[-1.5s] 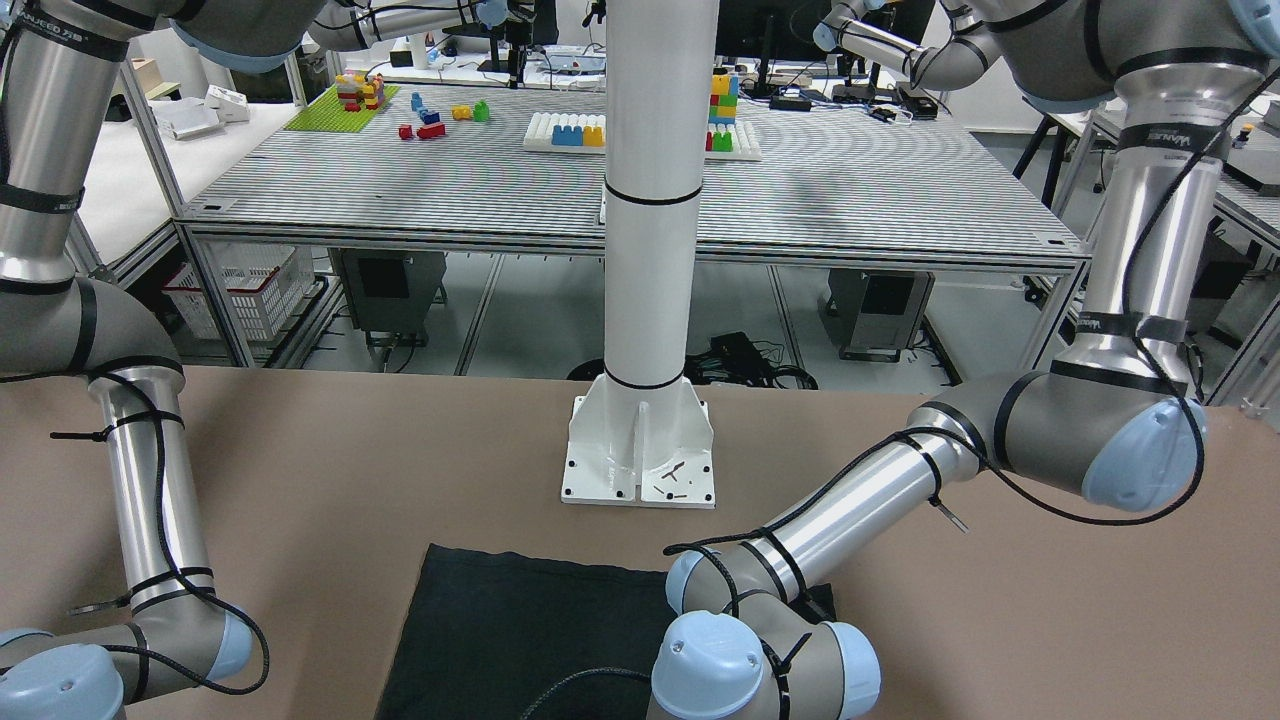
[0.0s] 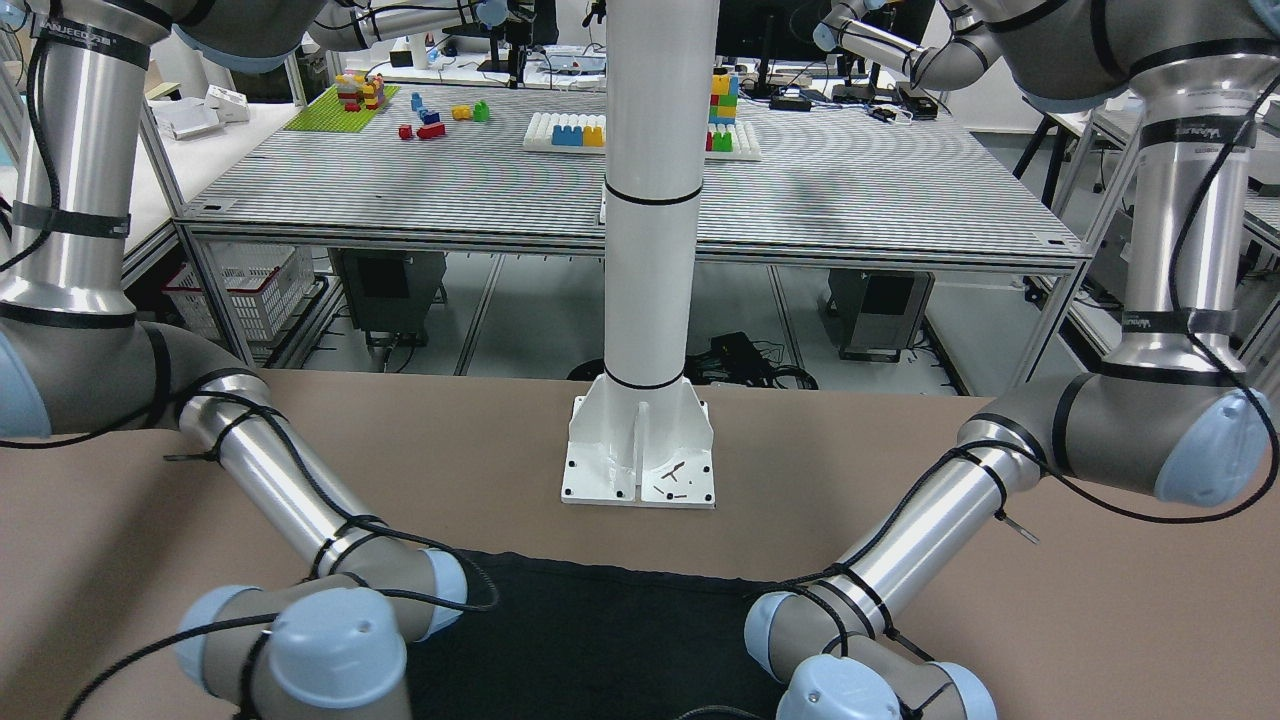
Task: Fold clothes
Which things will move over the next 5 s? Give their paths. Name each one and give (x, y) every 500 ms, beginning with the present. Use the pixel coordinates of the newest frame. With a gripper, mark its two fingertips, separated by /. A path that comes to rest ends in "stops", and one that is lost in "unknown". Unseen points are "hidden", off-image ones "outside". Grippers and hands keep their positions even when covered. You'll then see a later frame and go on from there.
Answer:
left gripper: outside outside outside outside outside (416, 718)/(496, 718) (398, 660)/(463, 659) (377, 591)/(424, 589) (380, 578)/(424, 576) stops

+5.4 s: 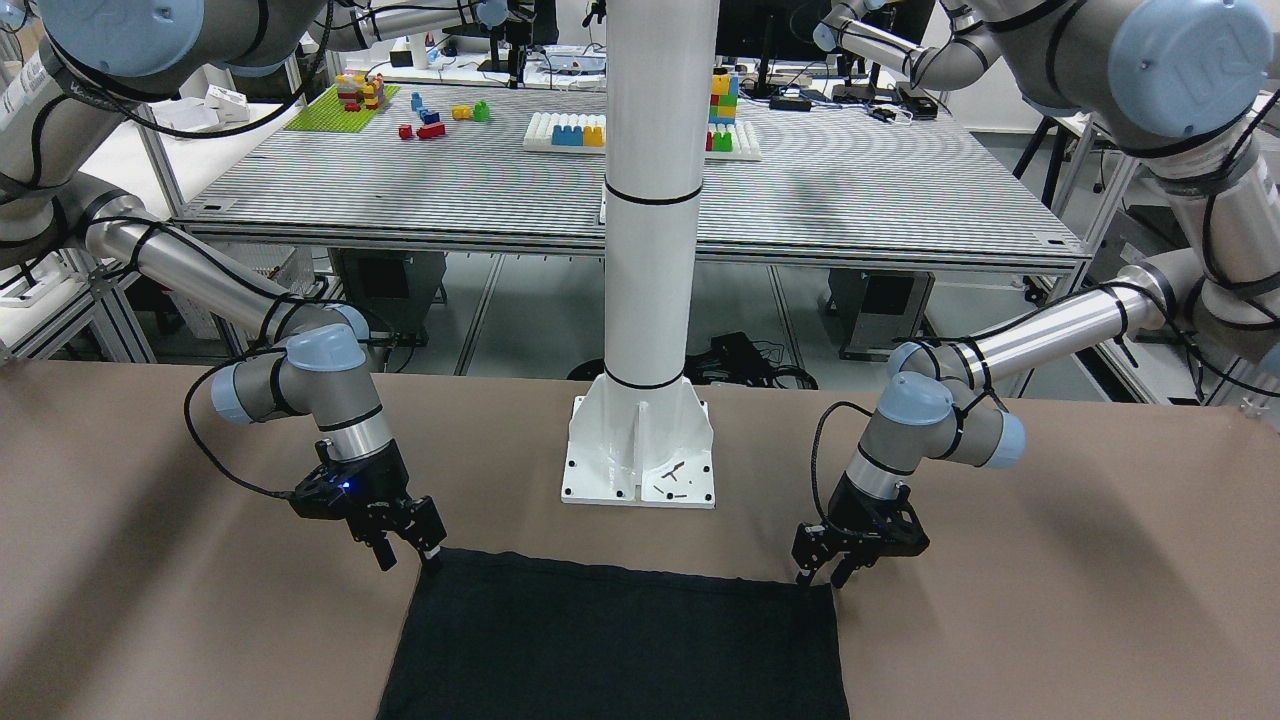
black T-shirt: (616, 644) (616, 644) (616, 644) (616, 644) (616, 644) (616, 644) (622, 639) (632, 630) (656, 568) (653, 593) (648, 625)
left gripper: (388, 568)/(432, 568) (389, 566)/(433, 564) (401, 558)/(442, 558) (421, 548)/(453, 552) (428, 549)/(450, 551) (435, 550)/(447, 550) (450, 533)/(458, 532) (469, 505)/(477, 501) (494, 396)/(501, 391) (475, 430)/(482, 424) (432, 504)/(441, 498)
right gripper: (802, 584)/(836, 586) (813, 586)/(831, 588) (820, 588)/(828, 590) (819, 588)/(827, 590) (818, 588)/(826, 590) (817, 588)/(825, 590) (822, 568)/(830, 572) (832, 535)/(840, 541) (816, 382)/(822, 390) (851, 474)/(858, 482) (893, 583)/(903, 591)

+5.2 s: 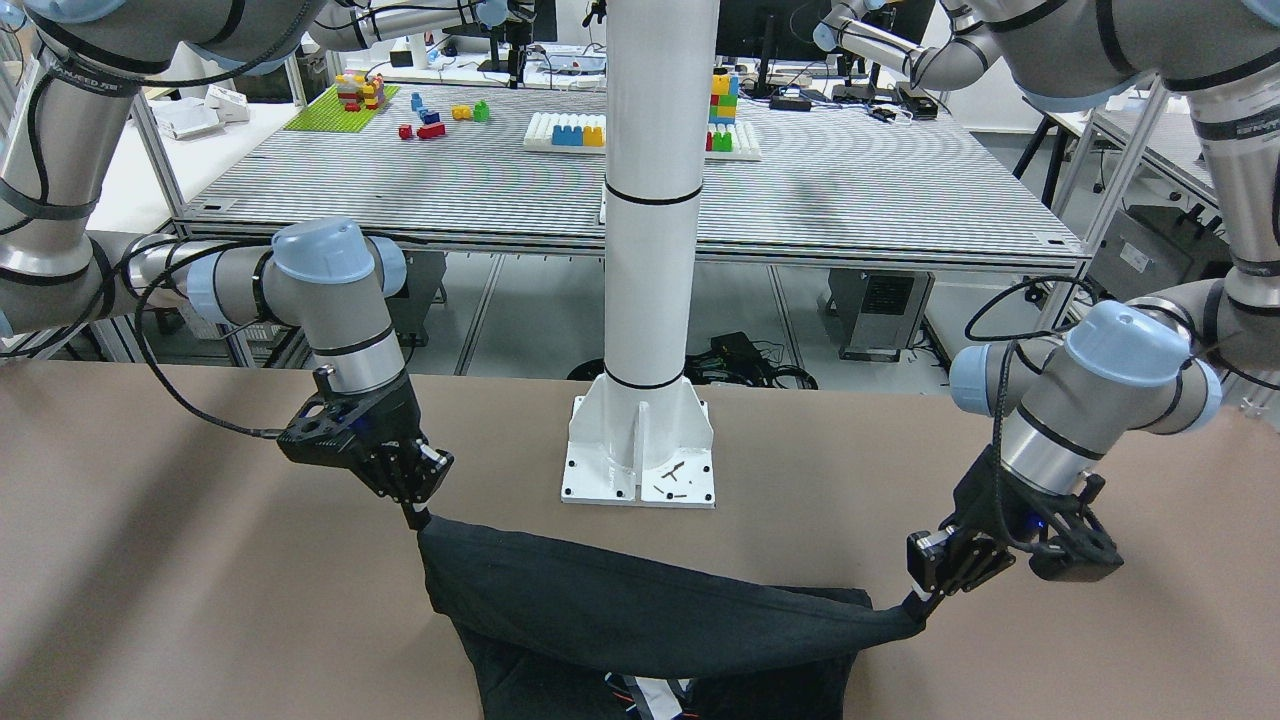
black T-shirt: (648, 632) (653, 650) (657, 662) (661, 661) (665, 660) (666, 660) (666, 660) (658, 662) (647, 665) (631, 670) (612, 677)
left gripper: (416, 528)/(426, 522) (398, 641)/(409, 634) (382, 712)/(404, 707) (372, 708)/(421, 709) (362, 703)/(438, 711) stops
right gripper: (906, 608)/(916, 616) outside outside outside (886, 664)/(958, 676) (872, 654)/(929, 665) (854, 642)/(892, 651) (864, 660)/(890, 668) (887, 693)/(905, 701) outside outside

